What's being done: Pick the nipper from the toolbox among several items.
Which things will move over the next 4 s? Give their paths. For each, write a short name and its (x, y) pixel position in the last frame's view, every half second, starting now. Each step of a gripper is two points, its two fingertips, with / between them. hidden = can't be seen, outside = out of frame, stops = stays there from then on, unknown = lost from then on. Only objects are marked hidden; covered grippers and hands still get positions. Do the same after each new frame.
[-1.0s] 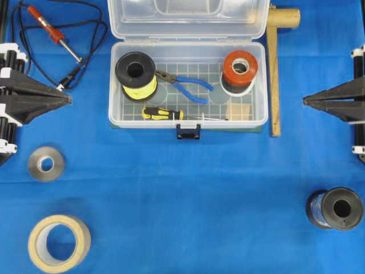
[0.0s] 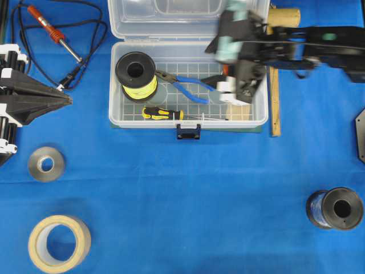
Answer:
blue-handled pliers: (184, 86) (184, 86) (182, 81) (183, 73) (189, 64) (193, 136) (192, 177) (190, 182) (190, 182)
robot's right gripper: (200, 82)/(209, 50) (190, 86)/(198, 61) (193, 81)/(196, 68) (193, 71)/(195, 63) (210, 46)/(213, 37) (217, 134)/(218, 124) (203, 178)/(204, 169) (204, 191)/(206, 160) (224, 167)/(223, 128)

